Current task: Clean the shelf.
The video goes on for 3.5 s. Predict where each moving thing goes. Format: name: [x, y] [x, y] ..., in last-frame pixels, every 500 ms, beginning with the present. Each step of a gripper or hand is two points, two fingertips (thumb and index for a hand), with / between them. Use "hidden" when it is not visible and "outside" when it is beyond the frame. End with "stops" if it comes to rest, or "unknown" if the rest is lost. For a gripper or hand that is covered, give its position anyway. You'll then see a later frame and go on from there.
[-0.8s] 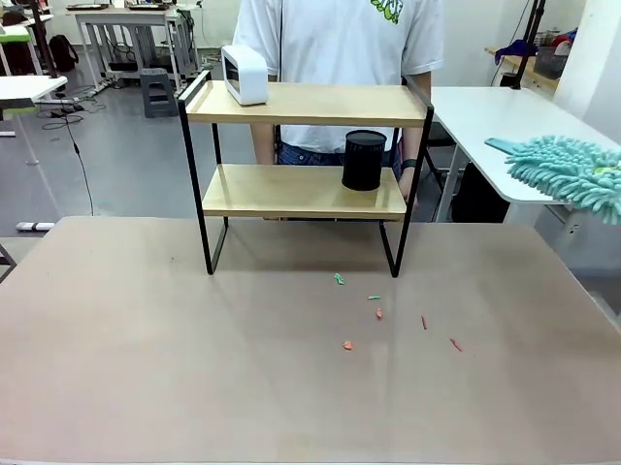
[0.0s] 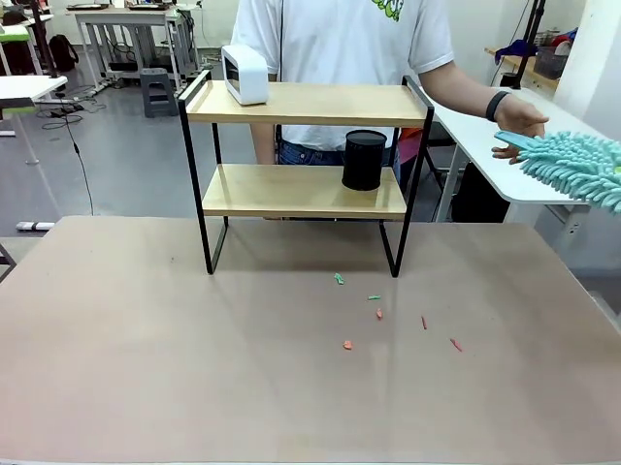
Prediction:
teal microfiber duster: [573, 169] [570, 168] [567, 168] [497, 116] [382, 29] [346, 29] [336, 30] [332, 28]
hand on the left: [280, 210]/[276, 220] [281, 210]/[276, 220] [281, 210]/[276, 220] [277, 210]/[271, 220] [269, 209]/[263, 220] [256, 209]/[250, 220] stops
hand on the right: [548, 119]/[511, 162] [532, 126]/[506, 155] [517, 132]/[500, 149] outside outside outside outside outside
robot's left gripper: [23, 33]/[34, 100] [23, 33]/[34, 100] [23, 33]/[34, 100] [37, 45]/[48, 111] [142, 120]/[151, 177] [138, 120]/[146, 176] stops
robot's right gripper: [612, 186]/[612, 176] [611, 187]/[611, 175] [612, 195]/[612, 165] [613, 198]/[617, 143] [509, 178]/[520, 118] [443, 211]/[449, 153] [457, 202]/[465, 142] [456, 202]/[464, 142]

